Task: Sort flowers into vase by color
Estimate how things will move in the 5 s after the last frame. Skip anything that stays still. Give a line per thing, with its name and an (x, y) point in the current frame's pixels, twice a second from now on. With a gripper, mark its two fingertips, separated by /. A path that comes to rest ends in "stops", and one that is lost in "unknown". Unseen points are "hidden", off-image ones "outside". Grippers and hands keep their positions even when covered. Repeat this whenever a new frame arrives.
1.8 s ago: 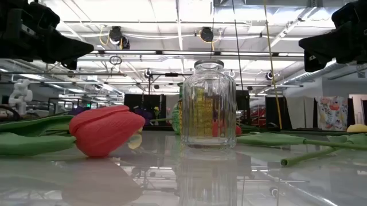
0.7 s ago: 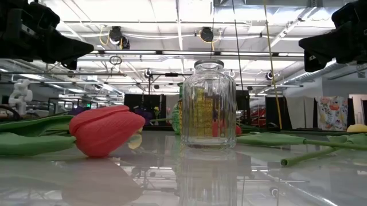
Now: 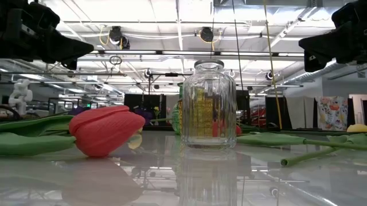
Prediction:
robot's left gripper: (92, 50)/(91, 50) (92, 50)/(91, 50) (92, 50)/(91, 50) (92, 50)/(91, 50) (92, 50)/(91, 50) (92, 50)/(92, 50) (94, 50)/(93, 50) (94, 51)/(94, 50) (97, 52)/(97, 52) (116, 24)/(115, 24) (123, 22)/(123, 22)
robot's right gripper: (299, 44)/(299, 44) (299, 44)/(299, 44) (299, 44)/(299, 44) (299, 44)/(299, 44) (299, 44)/(299, 44) (297, 45)/(297, 45) (282, 1)/(282, 1) outside (252, 41)/(252, 42) (244, 73)/(247, 74) (247, 109)/(248, 107)

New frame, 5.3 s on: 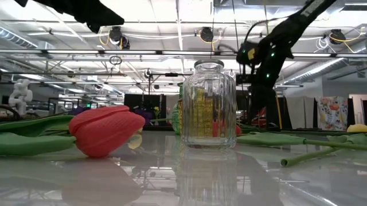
purple flower bunch: (243, 128) (243, 128) (243, 127) (243, 126) (243, 127) (242, 117) (234, 84) (219, 36) (198, 8) (179, 10) (177, 12)
robot's left gripper: (124, 23)/(123, 23) (125, 26)/(124, 25) (125, 26)/(124, 25) (125, 26)/(124, 25) (125, 26)/(124, 25) (125, 26)/(124, 25) (128, 18)/(128, 17) (133, 5)/(133, 4) outside outside outside
robot's right gripper: (249, 120)/(249, 119) (250, 134)/(248, 132) (249, 124)/(249, 124) (251, 125)/(250, 124) (253, 131)/(252, 131) (251, 126)/(251, 126) (244, 76)/(244, 76) (225, 2)/(225, 2) outside outside outside

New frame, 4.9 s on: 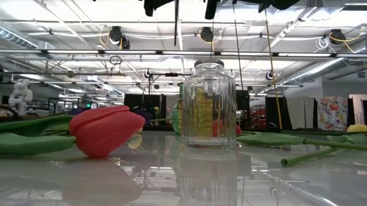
purple flower bunch: (177, 11) (178, 13) (178, 13) (178, 13) (177, 13) (179, 13) (186, 19) (190, 29) (190, 39) (193, 53) (194, 56)
robot's left gripper: outside outside outside outside outside outside (193, 24)/(193, 24) (194, 39)/(194, 38) (192, 48)/(193, 46) (184, 62)/(187, 56) (150, 56)/(151, 50)
robot's right gripper: outside outside outside outside outside (219, 17)/(221, 26) (226, 26)/(228, 34) (230, 34)/(232, 41) (231, 35)/(232, 43) (232, 33)/(233, 41) (240, 42)/(241, 50)

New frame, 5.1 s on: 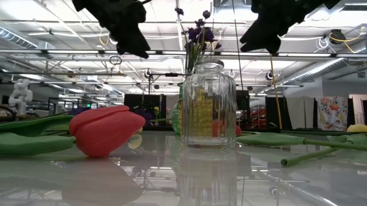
purple flower bunch: (83, 121) (83, 121) (83, 121) (83, 121) (83, 122) (83, 120) (83, 90) (89, 24) hidden hidden hidden
yellow tulip: (135, 129) (135, 129) (135, 129) (135, 129) (135, 129) (135, 128) (131, 120) (126, 97) hidden hidden hidden
robot's left gripper: (146, 58)/(146, 50) (121, 60)/(121, 52) (49, 51)/(40, 35) outside (12, 128)/(3, 135) (12, 137)/(10, 141) (31, 87)/(31, 86) (43, 14)/(42, 13) outside outside outside
robot's right gripper: (240, 42)/(241, 50) (244, 36)/(245, 46) (252, 32)/(251, 42) (261, 28)/(258, 40) (261, 31)/(258, 43) (261, 32)/(258, 43) (261, 32)/(257, 43) (255, 34)/(253, 43) (249, 37)/(246, 44) (233, 14)/(232, 23) outside

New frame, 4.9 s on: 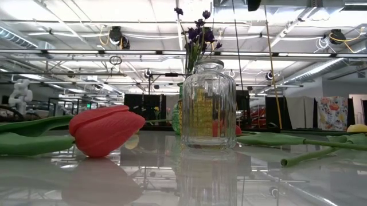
purple flower bunch: hidden hidden hidden (187, 4) (192, 7) (193, 7) (194, 7) (188, 9) (179, 15) (178, 22) (180, 33)
robot's left gripper: outside outside outside outside outside outside outside outside outside (179, 12)/(179, 11) (183, 23)/(183, 22)
robot's right gripper: outside outside outside outside outside outside outside outside/(208, 6) (240, 19)/(239, 31) (240, 23)/(239, 33) (240, 23)/(240, 33)

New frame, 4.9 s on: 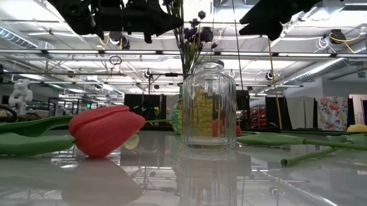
purple flower bunch: (180, 31) (182, 39) (179, 45) (175, 53) stops
robot's left gripper: (182, 22)/(183, 22) (187, 31)/(187, 30) (184, 44)/(187, 40) (171, 56)/(175, 53) (141, 57)/(145, 54) (141, 46)/(138, 37) (144, 34)/(140, 21) (146, 29)/(140, 15) (151, 29)/(146, 16) (155, 11)/outside outside
robot's right gripper: (240, 23)/(240, 33) (240, 23)/(240, 33) (241, 24)/(240, 34) (241, 25)/(241, 35) (263, 28)/(260, 41) (346, 43)/(342, 63) outside outside outside outside outside

